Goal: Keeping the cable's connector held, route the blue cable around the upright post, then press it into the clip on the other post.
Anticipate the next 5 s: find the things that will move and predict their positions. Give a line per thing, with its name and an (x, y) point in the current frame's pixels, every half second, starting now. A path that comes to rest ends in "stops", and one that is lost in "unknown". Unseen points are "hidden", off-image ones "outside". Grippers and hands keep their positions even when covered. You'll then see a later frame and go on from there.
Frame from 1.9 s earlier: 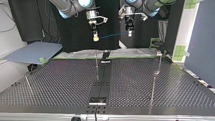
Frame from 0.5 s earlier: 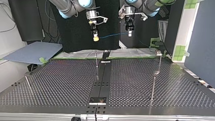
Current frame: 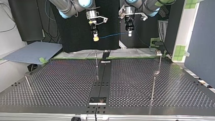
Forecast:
blue cable with connector: (125, 33) (125, 33) (125, 33) (125, 33) (125, 33) (125, 33) (125, 33) (126, 32) (126, 31) (127, 33) (130, 37)
robot's left gripper: (129, 35) (129, 35) (129, 35) (129, 35) (129, 35) (130, 35) (130, 35) (129, 33) (130, 32) (131, 34) (136, 39)
robot's right gripper: (96, 38) (96, 38) (96, 38) (96, 38) (96, 38) (96, 38) (96, 38) (98, 36) (98, 36) (98, 38) (99, 46)

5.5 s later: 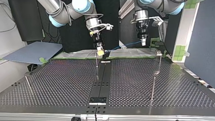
blue cable with connector: (134, 43) (139, 52) (142, 60) (146, 70) (149, 79) (150, 84) (148, 85) (146, 85) (144, 84) (142, 83) (141, 81)
robot's left gripper: (143, 44) (151, 55) (156, 64) (163, 76) (173, 88) (183, 100) (174, 96) (166, 94) (159, 90) (155, 88) (154, 87)
robot's right gripper: (101, 53) (105, 58) (105, 67) (104, 76) (110, 83) (112, 81) (111, 80) (111, 77) (111, 73) (110, 70) (108, 65)

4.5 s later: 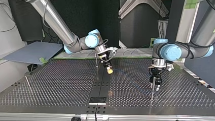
blue cable with connector: (142, 83) (141, 81) (141, 79) (140, 78) (139, 77) (138, 76) (137, 75) (136, 74) (135, 73) (134, 72) (134, 71)
robot's right gripper: (110, 70) (108, 65) (107, 58) (105, 53) (102, 50) (98, 47) (96, 40) (94, 37) (94, 36) (91, 38) (89, 40)

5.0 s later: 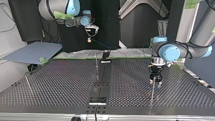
robot's left gripper: (155, 84) (155, 84) (156, 83) (157, 81) (155, 80) (150, 75) (148, 71) (147, 69) (147, 69) (148, 66) (153, 68)
robot's right gripper: (89, 40) (88, 38) (88, 37) (87, 41) (87, 45) (85, 50) (84, 51) (85, 47) (87, 44) stops

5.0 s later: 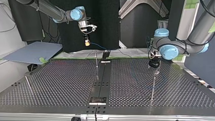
robot's left gripper: (153, 68) (159, 72) (162, 71) (166, 73) (165, 74) (161, 72) (161, 70) (164, 70) (172, 69) (180, 72) (170, 75)

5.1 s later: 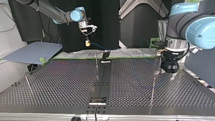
robot's left gripper: (168, 75) (163, 76) (160, 75) (163, 73) (164, 72) (154, 73) (139, 75) (133, 76) (129, 74) (132, 78) (126, 73)

